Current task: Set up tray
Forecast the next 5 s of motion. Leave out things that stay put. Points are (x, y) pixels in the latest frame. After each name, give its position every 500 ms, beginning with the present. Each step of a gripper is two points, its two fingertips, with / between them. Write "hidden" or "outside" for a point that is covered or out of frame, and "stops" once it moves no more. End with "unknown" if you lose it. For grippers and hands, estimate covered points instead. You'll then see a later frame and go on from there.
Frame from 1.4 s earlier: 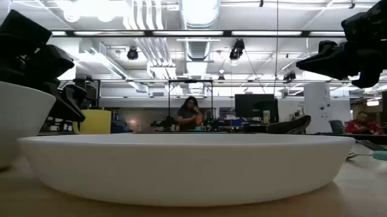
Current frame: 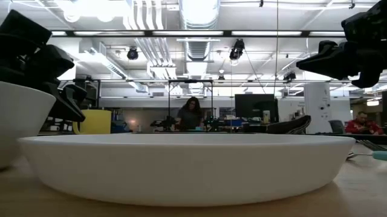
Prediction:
robot's left gripper: (82, 113)/(80, 113) (82, 113)/(80, 113) (82, 113)/(80, 113) (82, 113)/(80, 112) (82, 113)/(80, 113) (82, 113)/(80, 112) (82, 113)/(80, 112) (96, 83)/(95, 82) (107, 29)/(106, 27) (117, 23)/(116, 21) (124, 22)/(124, 21)

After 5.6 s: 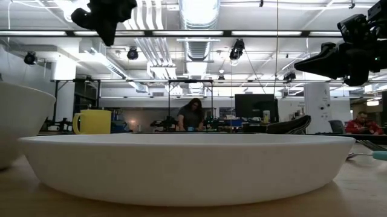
yellow mug: (94, 126) (94, 126) (94, 126) (94, 126) (94, 126) (94, 126) (94, 126) (93, 126) (91, 125) (98, 112) (106, 95)
robot's left gripper: (110, 46)/(111, 46) (95, 71)/(97, 71) (97, 83)/(99, 83) (97, 87)/(98, 87) (105, 97)/(106, 97) (99, 98)/(104, 98) (95, 101)/(100, 101) (88, 111)/(93, 112) (87, 115)/(91, 115) (94, 110)/(94, 110) (105, 90)/(105, 90)

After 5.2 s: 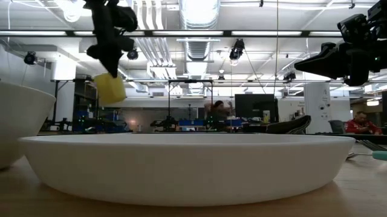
yellow mug: (109, 89) (134, 95) (148, 101) (148, 110) (148, 117) (147, 121) (146, 122) stops
robot's left gripper: (114, 77)/(114, 77) (142, 76)/(142, 76) (150, 91)/(150, 91) (152, 96)/(152, 96) (148, 109)/(148, 109) (149, 110)/(149, 110) (149, 110)/(149, 110) (148, 110)/(148, 110) (145, 115)/(145, 115) stops

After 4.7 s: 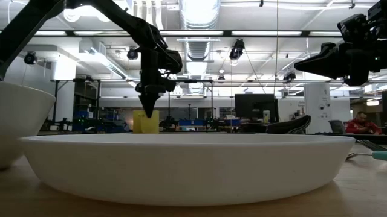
robot's left gripper: (148, 115)/(148, 115) (147, 114)/(148, 115) (147, 103)/(148, 104) (149, 89)/(151, 90) (153, 73)/(156, 72) (158, 62)/(161, 61) (154, 67)/(158, 66) (154, 64)/(159, 61) (151, 70)/(158, 64) (140, 94)/(147, 88) (137, 111)/(144, 105)

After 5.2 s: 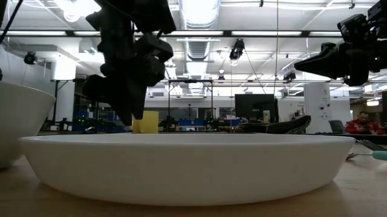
white plate: (187, 168) (187, 168) (187, 168) (198, 168) (223, 164) (238, 131) (232, 86) (200, 103) (184, 120) (168, 119) (162, 120)
robot's left gripper: (130, 118)/(138, 113) (132, 128)/(140, 123) (136, 132)/(144, 127) (137, 146)/(144, 143) (144, 141)/(144, 141) (151, 115)/(151, 115) (162, 95)/(162, 95) (149, 96)/(149, 96) (138, 107)/(138, 107) (124, 109)/(124, 109) (121, 110)/(121, 110)

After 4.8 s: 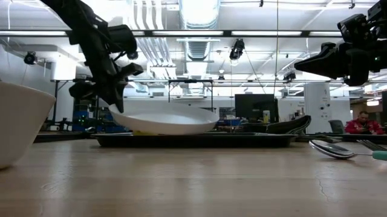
white plate: (164, 118) (158, 122) (157, 124) (155, 126) (160, 137) stops
robot's left gripper: (122, 109)/(122, 109) (117, 114)/(117, 114) (115, 118)/(115, 118) (112, 121)/(112, 121) (111, 123)/(114, 122) (115, 118)/(120, 115) (124, 102)/(129, 98) (114, 93)/(117, 88) (107, 72)/(109, 65) (76, 50)/(73, 40) (31, 48)/(20, 36)

